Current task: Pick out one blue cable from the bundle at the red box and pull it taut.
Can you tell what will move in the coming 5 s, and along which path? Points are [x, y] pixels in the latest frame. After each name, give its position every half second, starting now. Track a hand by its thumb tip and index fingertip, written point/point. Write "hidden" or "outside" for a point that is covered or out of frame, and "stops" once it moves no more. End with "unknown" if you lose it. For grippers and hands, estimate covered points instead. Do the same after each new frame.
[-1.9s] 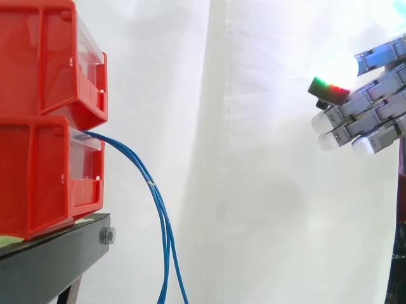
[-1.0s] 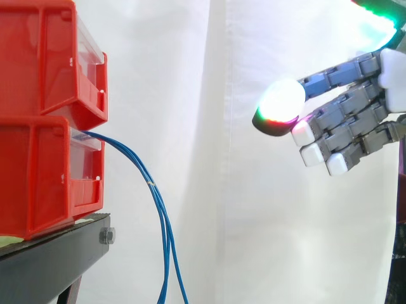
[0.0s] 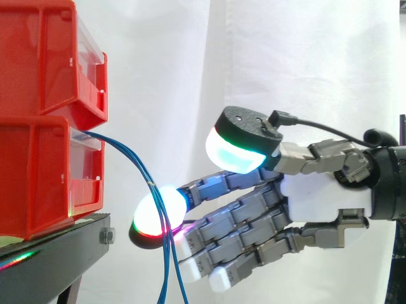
blue cable: [157, 196] [157, 196] [159, 193] [158, 194] [163, 189] [176, 178] [187, 169] [192, 167] [192, 168] [198, 161] [206, 161]
blue cable with tape tag: [159, 196] [159, 196] [161, 195] [160, 194] [165, 190] [178, 180] [190, 172] [196, 170] [195, 173] [205, 165] [212, 162]
blue cable: [154, 196] [154, 196] [155, 195] [156, 194] [161, 189] [173, 177] [184, 167] [190, 166] [190, 168] [198, 160] [209, 159]
five-fingered robot hand: [221, 151]/[151, 217] [203, 180]/[132, 247] [203, 132]/[122, 201] [201, 136]/[119, 204] [199, 137]/[122, 199] [196, 133]/[134, 183] [192, 131]/[146, 171] [191, 136]/[156, 171] [196, 145]/[162, 177] [201, 134]/[165, 165] [199, 129]/[169, 162]

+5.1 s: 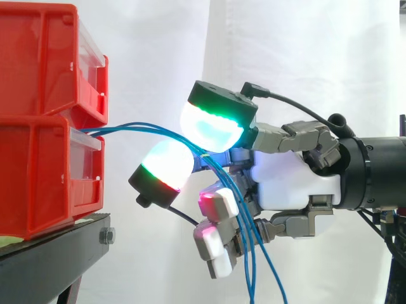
blue cable: [208, 161] [212, 155] [216, 149] [218, 149] [217, 147] [219, 149] [215, 153] [216, 155] [213, 158] [218, 152] [223, 146]
blue cable with tape tag: [214, 162] [219, 159] [224, 156] [226, 154] [227, 154] [229, 155] [231, 151] [228, 157] [225, 164] [230, 157] [235, 150]
blue cable: [211, 159] [216, 156] [222, 153] [223, 151] [222, 149] [180, 166] [170, 177] [169, 178] stops
five-fingered robot hand: [198, 129]/[170, 162] [209, 130]/[176, 157] [220, 131]/[183, 152] [208, 117]/[183, 152] [205, 117]/[182, 149] [227, 133]/[182, 150] [199, 103]/[174, 149] [195, 123]/[176, 153] [212, 136]/[183, 160] [213, 130]/[189, 156] [215, 124]/[195, 152]

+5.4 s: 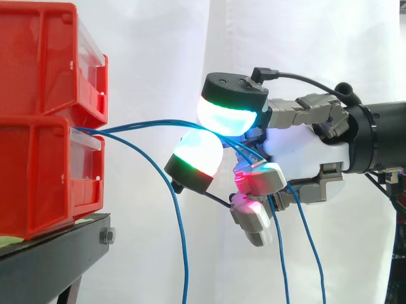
blue cable: [227, 141] [236, 131] [240, 125] [237, 126] [233, 129] [242, 134] [243, 131] [242, 129] [244, 132] [252, 136] [268, 135]
blue cable with tape tag: [240, 145] [247, 150] [241, 157] [214, 166] [206, 168] [211, 170] [207, 172] [204, 172] [205, 171] [206, 170] [211, 168]
five-fingered robot hand: [216, 118]/[200, 149] [234, 127]/[207, 137] [240, 124]/[207, 131] [228, 106]/[197, 134] [224, 107]/[195, 134] [223, 108]/[197, 134] [225, 105]/[198, 134] [223, 104]/[199, 135] [221, 106]/[201, 136] [236, 113]/[218, 141] [265, 118]/[249, 148]

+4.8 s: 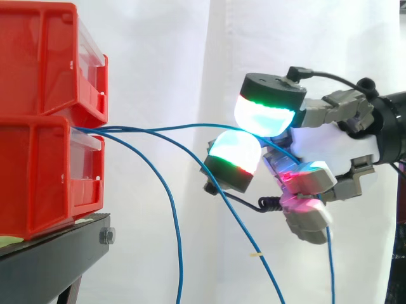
blue cable: [260, 138] [275, 135] [270, 144] [263, 139] [259, 144] [256, 141] [268, 141] [290, 144] [289, 138] stops
blue cable with tape tag: [206, 169] [215, 167] [209, 168] [203, 170] [197, 174] [196, 174] [202, 168] [213, 159] [222, 160] stops
blue cable: [163, 182] [164, 183] [163, 183] [164, 183] [164, 183] [164, 183] [162, 181] [162, 177] [171, 174] stops
five-fingered robot hand: [254, 120]/[237, 148] [277, 120]/[262, 150] [274, 130]/[263, 158] [265, 125]/[251, 152] [267, 133]/[251, 160] [265, 131]/[248, 157] [287, 133]/[268, 160] [328, 138]/[308, 167] [321, 132]/[301, 159] [318, 131]/[297, 157] [317, 132]/[296, 158]

